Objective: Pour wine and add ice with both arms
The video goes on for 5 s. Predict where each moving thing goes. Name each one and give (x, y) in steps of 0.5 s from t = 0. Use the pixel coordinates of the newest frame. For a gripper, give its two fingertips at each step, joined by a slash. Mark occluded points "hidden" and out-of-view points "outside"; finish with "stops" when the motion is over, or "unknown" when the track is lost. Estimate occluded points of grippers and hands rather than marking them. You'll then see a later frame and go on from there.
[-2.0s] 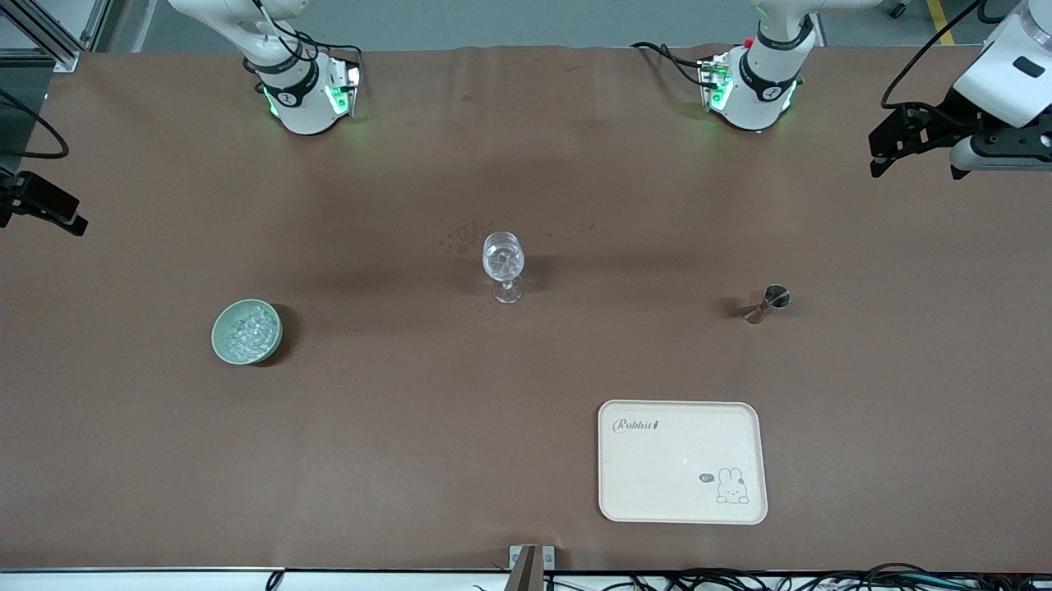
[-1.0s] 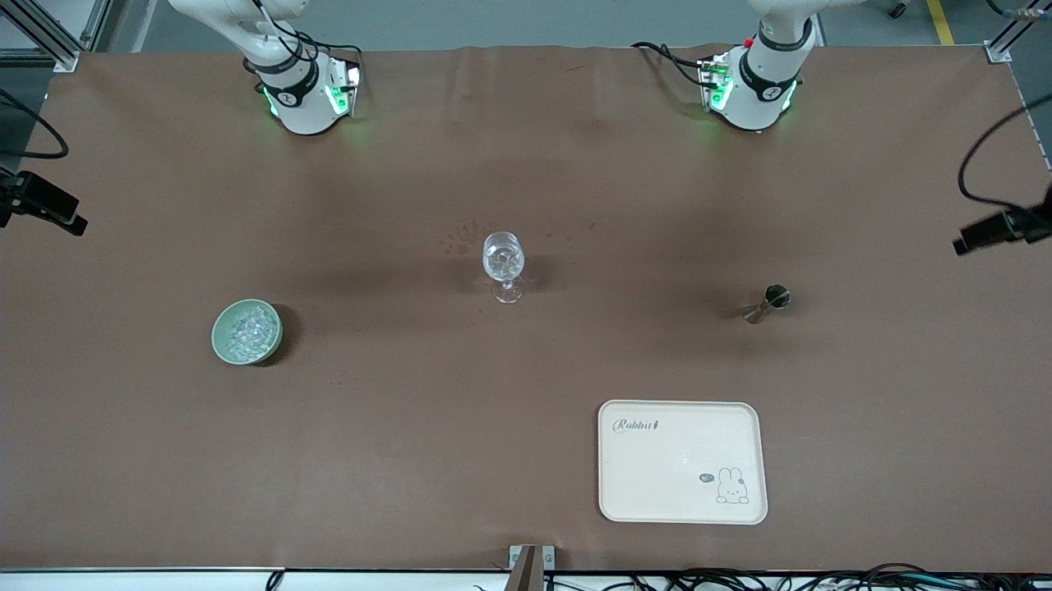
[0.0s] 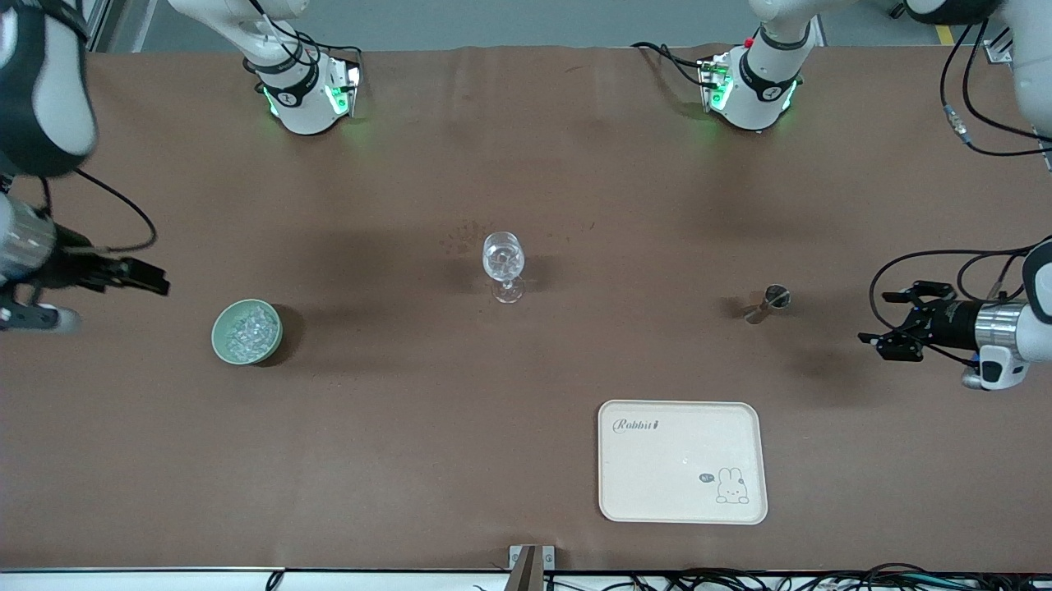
metal jigger: (768, 304) (768, 304) (768, 304) (768, 304) (768, 304) (766, 302) (763, 303) (742, 303) (698, 283) (654, 263) (603, 252)
clear ice cube: (250, 333) (250, 333) (250, 333) (250, 333) (250, 333) (250, 333) (249, 333) (220, 324) (140, 296) (67, 269) (58, 255)
robot's left gripper: (861, 336)/(882, 298) (811, 337)/(826, 299) (775, 325)/(791, 287) (761, 320)/(775, 287) (757, 311)/(766, 292) (758, 306)/(762, 296) (758, 307)/(762, 298) (732, 319)/(737, 310) (704, 304)/(709, 295) (643, 269)/(649, 259) (577, 257)/(582, 246)
robot's right gripper: (106, 286)/(164, 289) (189, 323)/(237, 323) (223, 326)/(264, 323) (239, 325)/(266, 322) (241, 325)/(266, 322) (243, 325)/(263, 323) (247, 325)/(258, 324) (240, 324)/(251, 323) (171, 321)/(184, 323) (65, 258)/(80, 261) (47, 229)/(63, 232)

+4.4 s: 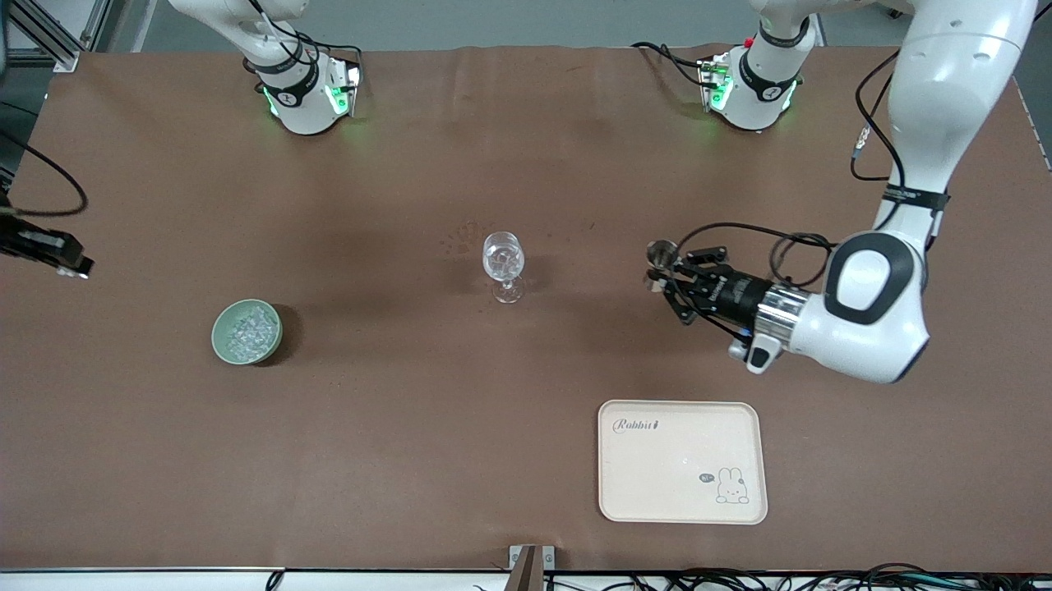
metal jigger: (659, 264) (608, 253) (557, 242) (522, 231) (522, 232) (519, 232) (517, 235) (516, 239) (515, 240) (515, 241) (562, 283)
clear ice cube: (67, 271) (59, 257) (51, 242) (46, 233) (46, 233) (46, 233) (46, 233) (46, 233) (46, 233) (46, 233) (124, 241)
robot's left gripper: (651, 273)/(657, 263) (583, 257)/(588, 246) (543, 252)/(547, 241) (538, 242)/(542, 231) (541, 243)/(544, 232) (539, 244)/(541, 232) (539, 245)/(540, 233) (536, 244)/(535, 233) (537, 245)/(536, 234) (537, 246)/(536, 235) (525, 244)/(527, 233)
robot's right gripper: (75, 266)/(90, 269) (45, 228)/(61, 231) (52, 229)/(67, 232) stops

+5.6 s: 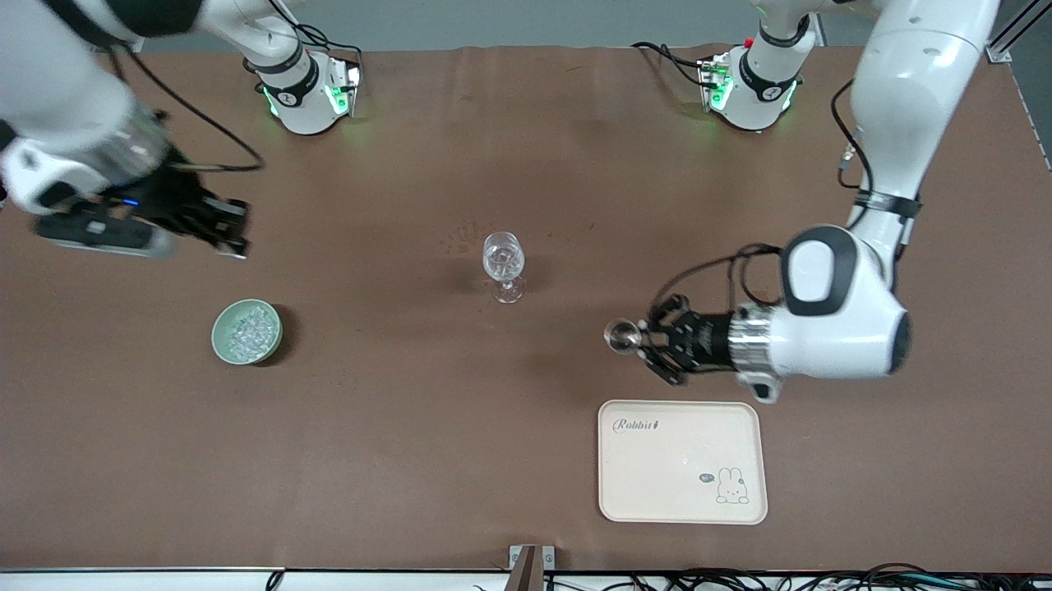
metal jigger: (623, 337) (661, 378) (699, 420) (728, 453) stops
clear ice cube: (227, 251) (328, 253) (429, 255) (508, 256) stops
robot's left gripper: (624, 343)/(624, 330) (700, 442)/(696, 430) (720, 464)/(715, 452) (724, 463)/(719, 452) (723, 464)/(716, 448) (758, 482)/(740, 434) (804, 431)/(812, 386) (858, 368)/(903, 339) (938, 277)/(1015, 267) (917, 221)/(995, 211) (895, 192)/(966, 184)
robot's right gripper: (223, 246)/(238, 248) (411, 266)/(423, 269) (473, 241)/(485, 243) (489, 238)/(501, 241) (493, 237)/(504, 240) (490, 235)/(510, 240) (489, 236)/(517, 243) (406, 254)/(459, 272) (161, 233)/(223, 255) outside/(55, 219) (1, 210)/(71, 219)

